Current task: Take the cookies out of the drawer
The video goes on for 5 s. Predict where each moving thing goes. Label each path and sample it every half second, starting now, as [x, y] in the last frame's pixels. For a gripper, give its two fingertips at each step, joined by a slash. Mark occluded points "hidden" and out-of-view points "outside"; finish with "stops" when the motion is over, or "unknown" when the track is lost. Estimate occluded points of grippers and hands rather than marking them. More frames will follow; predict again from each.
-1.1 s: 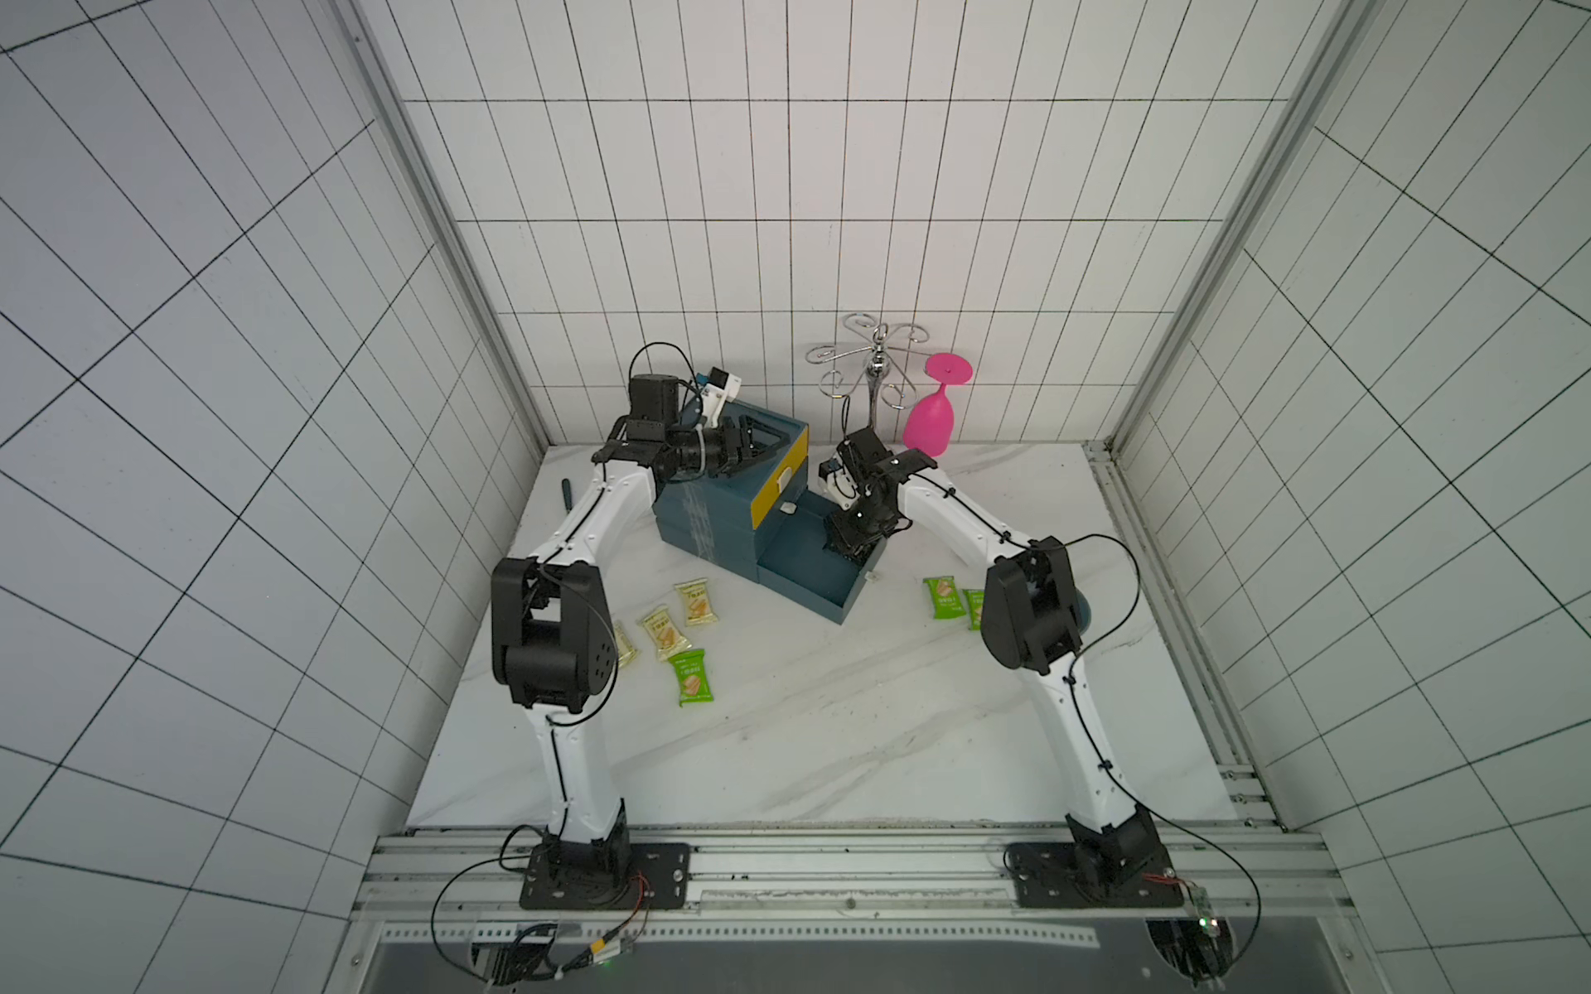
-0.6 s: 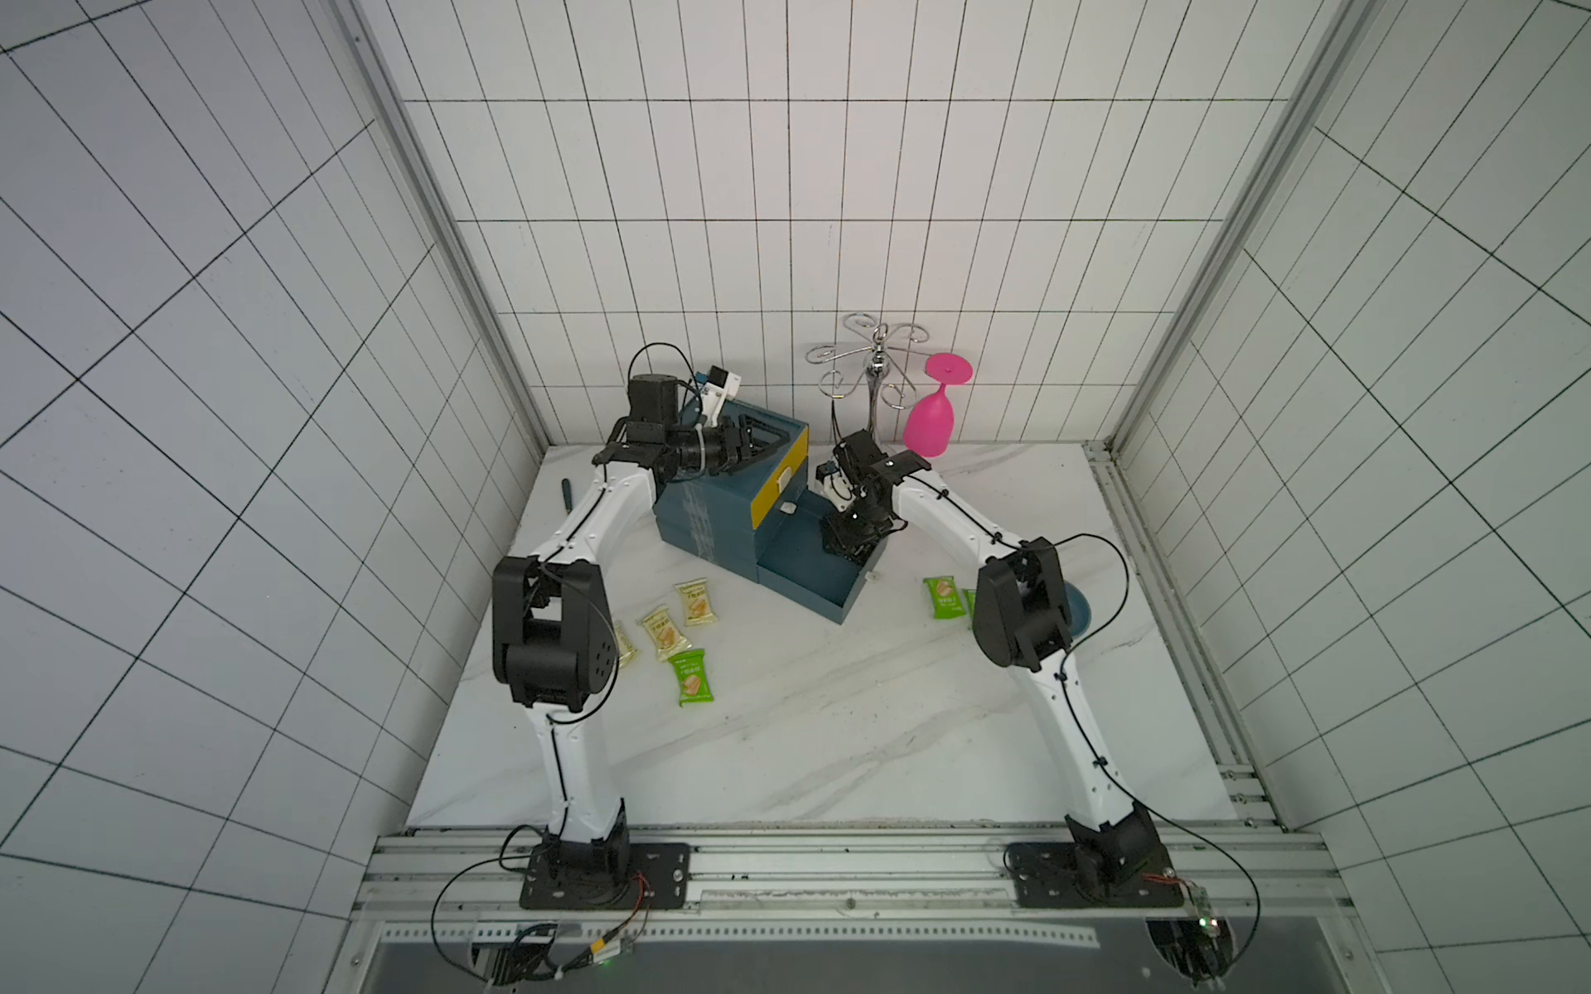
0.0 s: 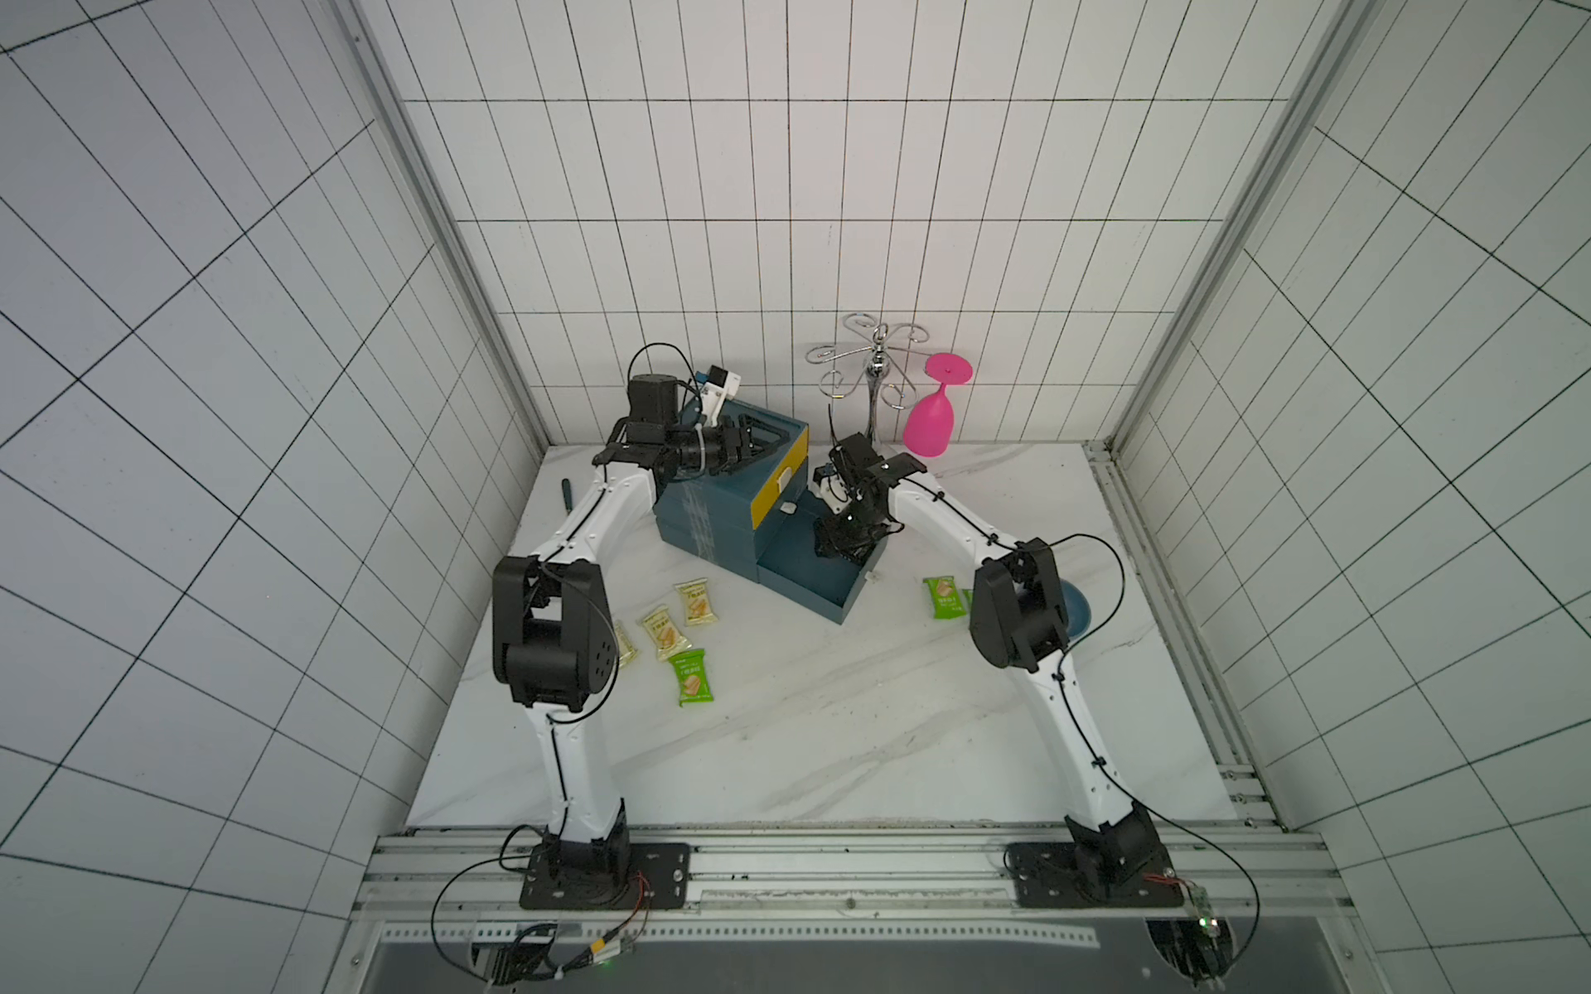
black cookie packet: hidden [843, 557] [838, 562] [838, 562] [838, 562] [841, 558] [849, 532] [929, 563] hidden hidden [945, 552]
teal drawer: [818, 552] [818, 552] [818, 552] [818, 552] [818, 552] [818, 552] [818, 552] [818, 552] [818, 552] [807, 548] [762, 526]
robot's right gripper: [817, 552]/[843, 544] [807, 557]/[833, 551] [808, 550]/[839, 540] [824, 573]/[850, 553] [828, 572]/[852, 549] [833, 565]/[846, 553] [831, 530]/[847, 522] [920, 547]/[947, 545] [898, 565]/[907, 570] [859, 568]/[860, 569] [813, 528]/[815, 530]

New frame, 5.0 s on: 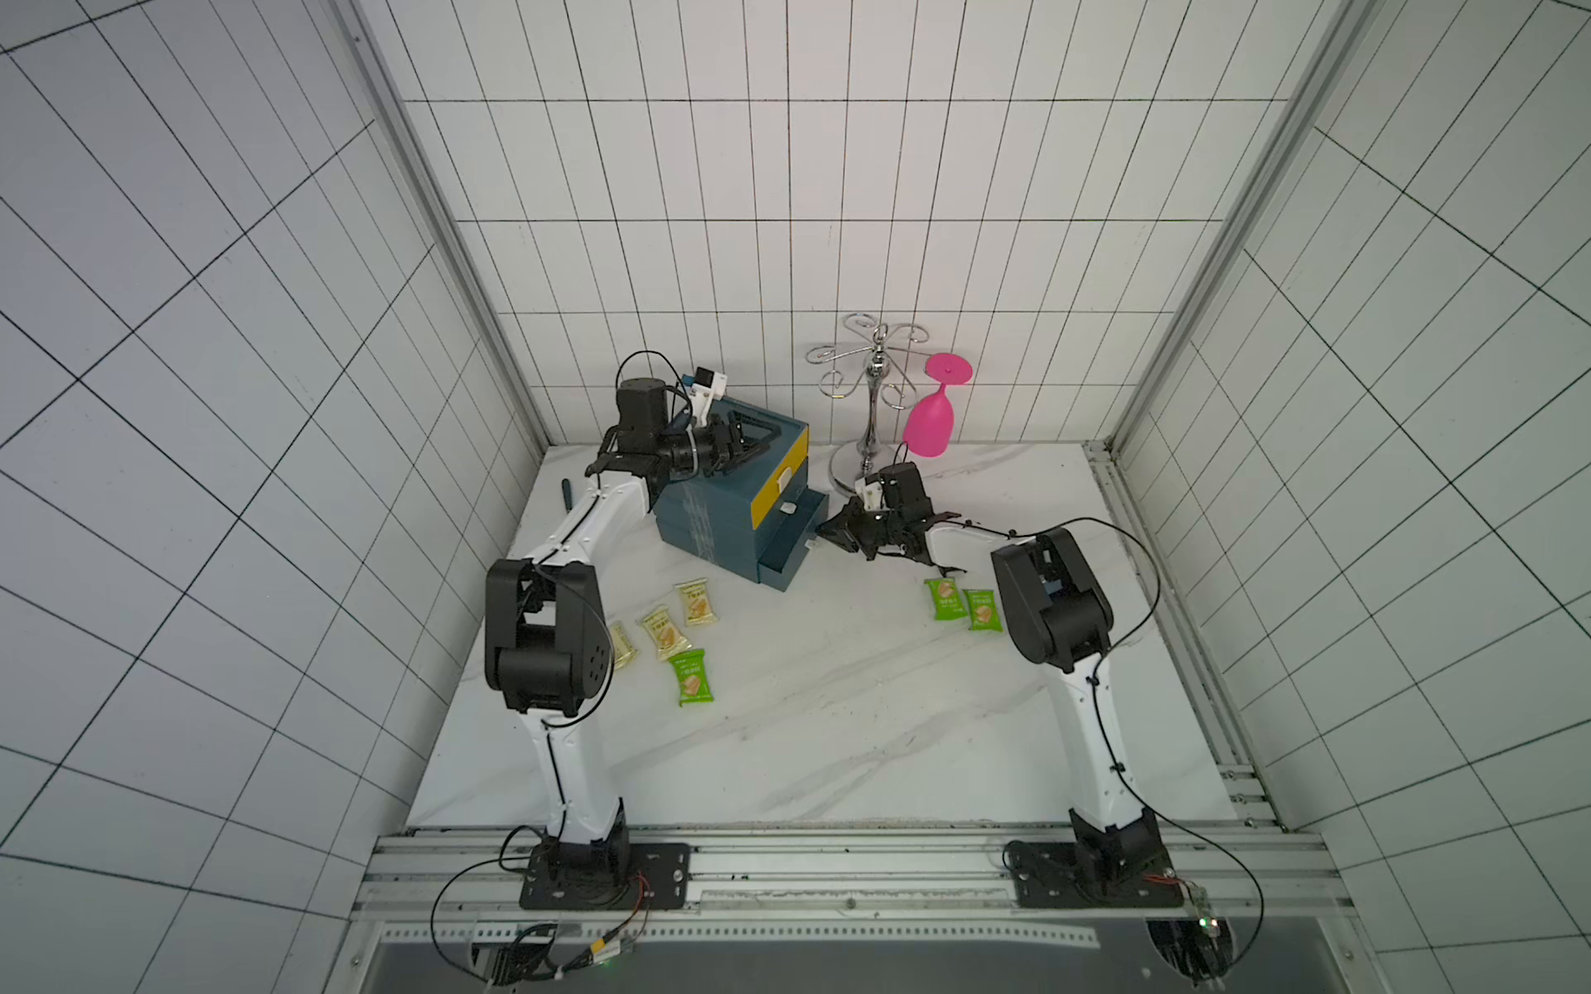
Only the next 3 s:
teal drawer: [763, 527] [741, 517] [728, 519] [711, 524] stops
teal and yellow cabinet: [731, 490] [731, 490] [718, 490] [699, 492] stops
robot's left gripper: [767, 447]/[779, 434] [769, 448]/[780, 436] [765, 455]/[779, 427] [750, 419]/[763, 386] [611, 506]/[656, 475] [562, 582]/[617, 554] [594, 578]/[651, 561]
robot's right gripper: [815, 529]/[817, 531] [786, 530]/[788, 534] [765, 541]/[768, 546] [775, 560]/[789, 584] [968, 516]/[1030, 530] [1067, 585]/[1132, 605] [1058, 568]/[1119, 586]

